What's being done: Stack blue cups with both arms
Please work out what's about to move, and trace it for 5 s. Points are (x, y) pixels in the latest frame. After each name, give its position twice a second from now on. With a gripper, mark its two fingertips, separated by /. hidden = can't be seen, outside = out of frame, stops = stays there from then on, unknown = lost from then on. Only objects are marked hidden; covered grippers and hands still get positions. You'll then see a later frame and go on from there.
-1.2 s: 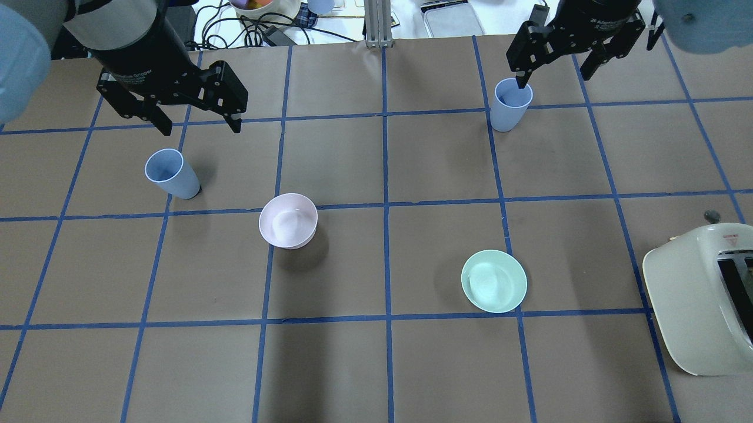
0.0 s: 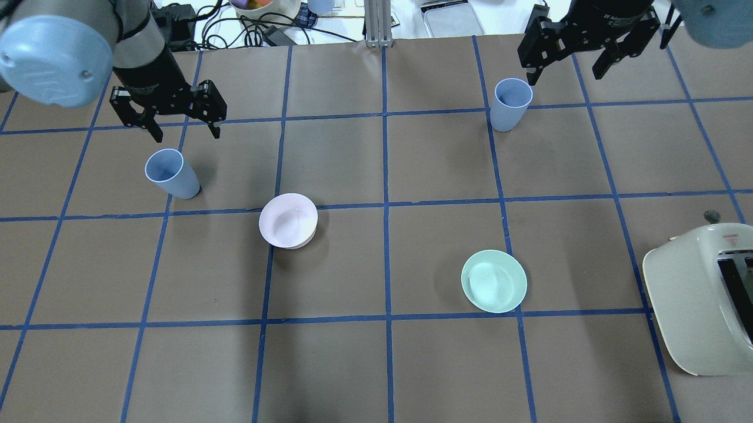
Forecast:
blue cup: (173, 174) (183, 167) (192, 159) (202, 152) (303, 184) (373, 210) (377, 222) (382, 234) stops
robot's left gripper: (162, 138)/(215, 134) (159, 168)/(202, 165) (175, 176)/(187, 175) (214, 148)/(216, 148) (341, 160)/(343, 160) (396, 216)/(398, 216) (385, 232)/(408, 227) (314, 180)/(366, 170) (206, 119)/(267, 109) (187, 133)/(248, 126) (184, 134)/(245, 129)
robot's right gripper: (532, 80)/(592, 75) (532, 81)/(592, 76) (531, 83)/(591, 78) (531, 84)/(591, 79) (532, 84)/(592, 79) (532, 83)/(592, 78) (532, 84)/(592, 78) (535, 82)/(595, 77) (542, 51)/(596, 48) (530, 50)/(575, 48) (519, 80)/(560, 80)

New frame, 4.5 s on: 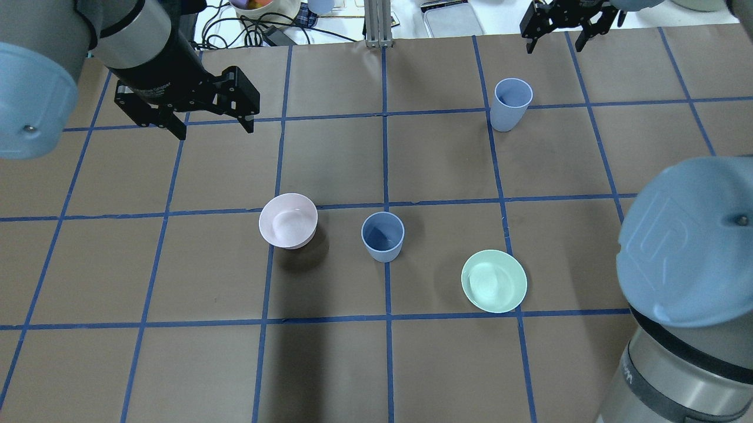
blue cup: (511, 103) (511, 103) (511, 103) (513, 103) (481, 103) (439, 122) (397, 176) (383, 206) (382, 214) (381, 222) (381, 226)
robot's right gripper: (529, 52)/(574, 51) (518, 82)/(559, 81) (516, 101)/(549, 101) (528, 101)/(532, 101) (527, 86)/(529, 86) (454, 116)/(456, 116) (416, 180)/(419, 180) (402, 203)/(404, 203) (402, 212)/(404, 212) (402, 221)/(407, 221) (413, 169)/(454, 169)

